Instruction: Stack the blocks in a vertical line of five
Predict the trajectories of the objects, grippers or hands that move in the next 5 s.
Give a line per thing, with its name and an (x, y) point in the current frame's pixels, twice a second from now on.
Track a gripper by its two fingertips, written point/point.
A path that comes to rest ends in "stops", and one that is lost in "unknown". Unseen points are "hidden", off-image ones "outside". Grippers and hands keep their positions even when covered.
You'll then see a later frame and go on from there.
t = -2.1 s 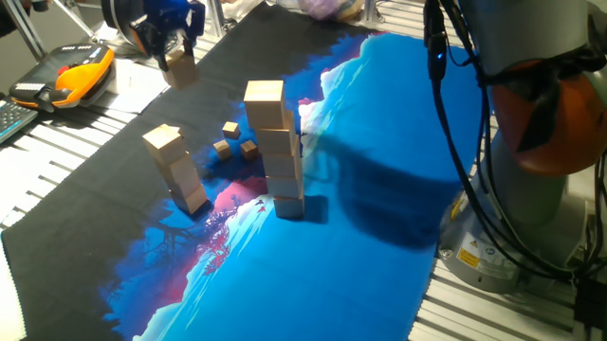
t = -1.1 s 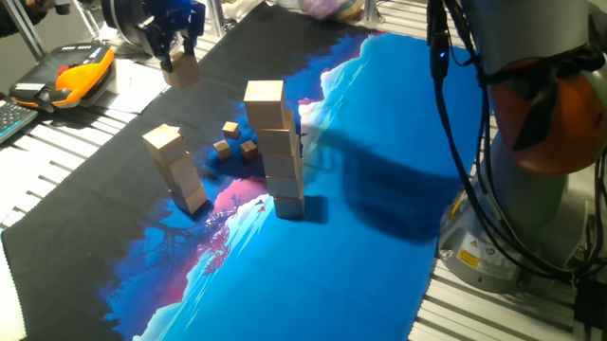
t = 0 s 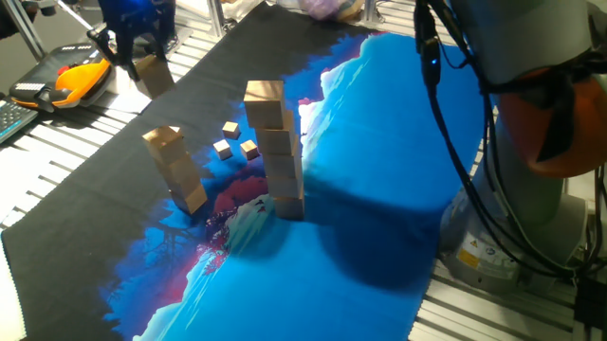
large wooden cube: (153, 77) (155, 89) (156, 100) (156, 100) (158, 108) (160, 115) (160, 115) (160, 114) (160, 114) (162, 119) (161, 122)
gripper: (138, 77)/(162, 65) (142, 91)/(167, 79) (141, 100)/(166, 88) (141, 99)/(166, 88) (142, 105)/(167, 95) (143, 112)/(169, 102) (144, 115)/(169, 105) (143, 113)/(169, 102) (144, 113)/(168, 102) (145, 118)/(170, 107) (144, 121)/(169, 110)

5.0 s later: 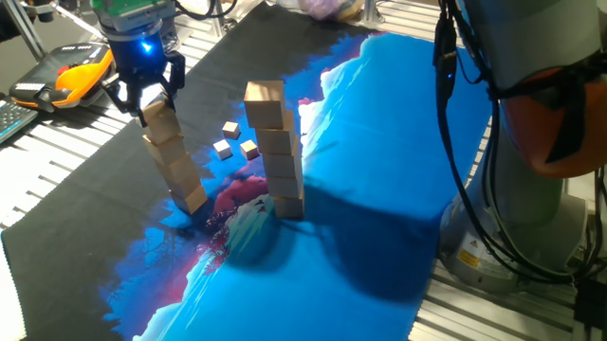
gripper: (144, 121)/(169, 110) (144, 122)/(169, 111) (144, 125)/(168, 113) (144, 125)/(169, 113) (144, 124)/(169, 113) (143, 124)/(169, 113) (137, 123)/(173, 109) (137, 112)/(174, 99) (142, 90)/(176, 75) (160, 73)/(178, 63) (188, 67)/(191, 65)

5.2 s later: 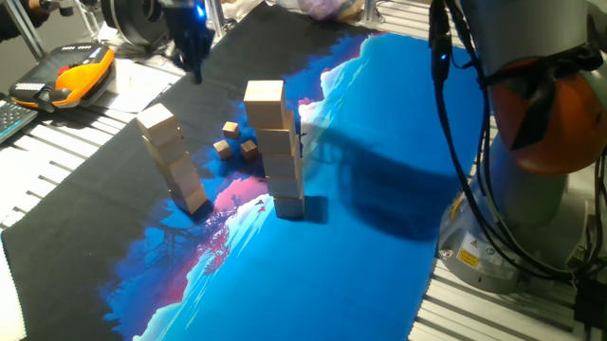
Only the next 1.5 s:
gripper: (195, 77)/(195, 77) (204, 93)/(204, 93) (210, 92)/(210, 92) (213, 98)/(213, 98)

